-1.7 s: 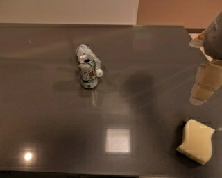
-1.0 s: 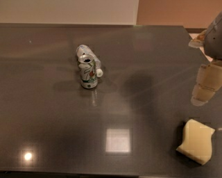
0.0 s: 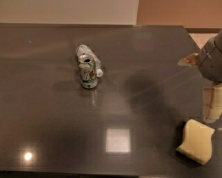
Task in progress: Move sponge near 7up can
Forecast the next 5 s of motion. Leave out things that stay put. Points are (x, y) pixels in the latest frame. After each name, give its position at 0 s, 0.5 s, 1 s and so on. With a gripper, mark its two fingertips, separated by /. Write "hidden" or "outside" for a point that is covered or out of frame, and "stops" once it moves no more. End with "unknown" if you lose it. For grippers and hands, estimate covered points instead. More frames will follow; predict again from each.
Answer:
robot gripper: (179, 64)/(209, 121) (177, 75)/(214, 129) (175, 87)/(219, 137) (178, 99)/(221, 145) (189, 109)/(221, 153) (210, 125)/(221, 162) (217, 129)/(221, 163) (218, 129)/(221, 163) (215, 128)/(221, 161) (208, 124)/(221, 158) (195, 112)/(221, 154)

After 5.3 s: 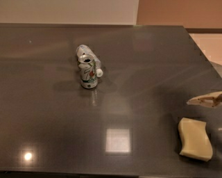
yellow sponge: (195, 139) (195, 139) (195, 139) (194, 140) (186, 132) (169, 120) (148, 109) (130, 97) (119, 90) (112, 86) (110, 84)
robot gripper: (187, 103)/(221, 151) (181, 107)/(221, 154) (178, 115)/(221, 157) (181, 120)/(212, 146) (179, 115)/(201, 136) (164, 104)/(183, 123) (145, 93)/(161, 111) (130, 83)/(142, 100) (120, 77)/(130, 93) (115, 74)/(123, 89) (112, 71)/(120, 87)

